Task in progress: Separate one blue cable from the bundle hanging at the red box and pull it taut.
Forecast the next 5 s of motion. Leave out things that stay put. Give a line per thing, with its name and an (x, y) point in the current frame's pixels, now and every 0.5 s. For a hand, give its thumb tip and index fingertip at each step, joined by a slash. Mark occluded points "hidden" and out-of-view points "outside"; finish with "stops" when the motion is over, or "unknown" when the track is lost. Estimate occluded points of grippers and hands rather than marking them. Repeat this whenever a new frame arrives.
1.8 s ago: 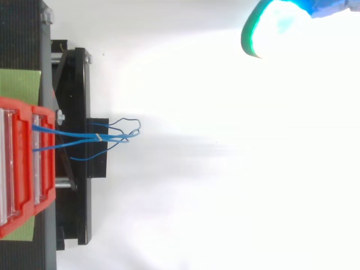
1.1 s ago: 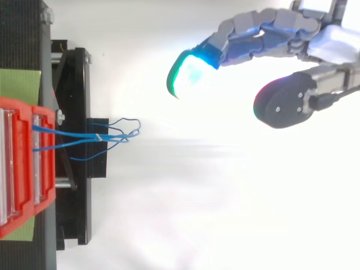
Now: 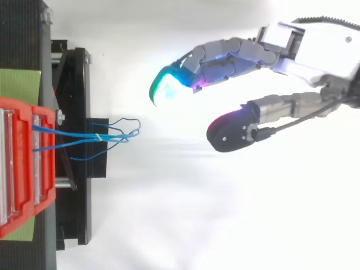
blue cable bundle: (93, 138) (93, 138) (93, 138) (93, 139) (93, 143) (94, 148) (95, 158) (95, 165) (97, 166) (101, 166) (104, 164)
five-fingered robot hand: (209, 138)/(156, 104) (172, 130)/(135, 97) (135, 162)/(107, 121) (123, 179)/(93, 133) (119, 189)/(91, 145) (115, 194)/(90, 158) (112, 203)/(87, 173) (111, 207)/(89, 184) (113, 209)/(97, 188) (115, 210)/(104, 189) (114, 208)/(105, 189)

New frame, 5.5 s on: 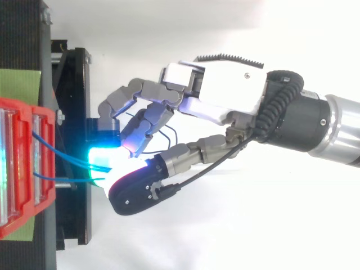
blue cable bundle: (107, 162) (109, 166) (112, 170) (112, 169) (114, 164) (118, 162) (115, 165) (116, 163) (118, 160) (118, 155) (120, 153)
five-fingered robot hand: (114, 207)/(106, 188) (115, 209)/(108, 194) (116, 214)/(111, 197) (133, 234)/(117, 196) (125, 219)/(122, 192) (129, 222)/(125, 189) (126, 207)/(118, 190) (126, 211)/(122, 189) (130, 211)/(127, 184) (133, 199)/(127, 177) (139, 212)/(126, 175)

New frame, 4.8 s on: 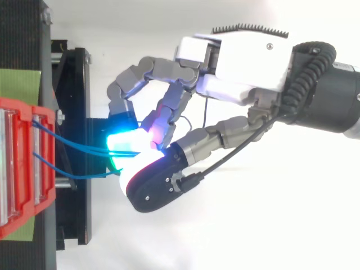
blue cable bundle: (119, 152) (121, 154) (120, 154) (121, 149) (121, 143) (121, 144) (121, 143) (121, 143) (121, 148) (121, 153) (121, 157)
five-fingered robot hand: (131, 204)/(126, 174) (150, 224)/(127, 177) (129, 192)/(125, 175) (134, 193)/(133, 168) (144, 187)/(141, 161) (145, 176)/(140, 159) (144, 168)/(142, 156) (143, 161)/(144, 152) (142, 173)/(138, 162) (142, 186)/(132, 172) (140, 194)/(127, 179)

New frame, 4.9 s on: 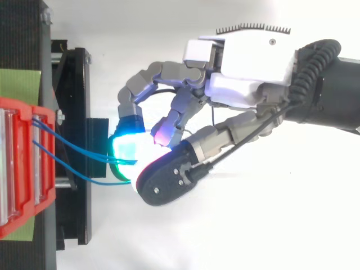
blue cable bundle: (121, 157) (121, 157) (124, 165) (125, 164) (117, 154) (117, 155) (117, 157) (118, 155) (117, 153) (118, 155) (120, 151)
five-fingered robot hand: (141, 196)/(127, 179) (134, 186)/(128, 179) (148, 206)/(132, 178) (143, 195)/(133, 178) (125, 156)/(127, 176) (126, 180)/(125, 178) (133, 196)/(123, 179) (139, 200)/(123, 178) (129, 180)/(126, 177) (134, 189)/(128, 179) (141, 184)/(134, 173)

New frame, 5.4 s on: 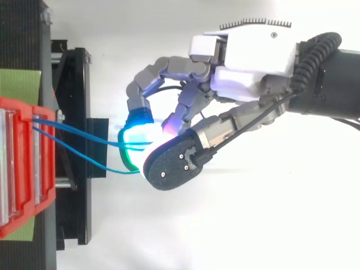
five-fingered robot hand: (147, 180)/(138, 169) (139, 154)/(134, 168) (137, 160)/(137, 168) (138, 160)/(136, 168) (142, 168)/(136, 167) (146, 177)/(136, 167) (142, 162)/(137, 165) (132, 130)/(136, 165) (136, 152)/(136, 165) (140, 164)/(135, 168) (144, 175)/(134, 170)

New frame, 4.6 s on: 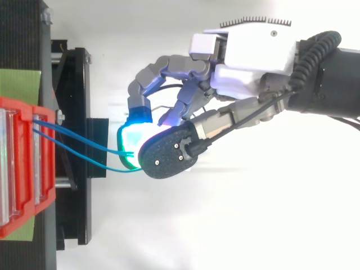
blue cable bundle: (121, 148) (121, 151) (121, 148) (121, 148) (121, 149) (121, 150) (121, 153) (123, 155) (121, 153) (121, 155) (121, 156)
five-fingered robot hand: (141, 167)/(134, 168) (145, 177)/(133, 170) (144, 175)/(132, 171) (144, 175)/(133, 171) (138, 163)/(133, 170) (141, 170)/(134, 170) (148, 182)/(135, 168) (134, 152)/(133, 172) (136, 161)/(133, 174) (141, 177)/(133, 175) (145, 183)/(132, 174)

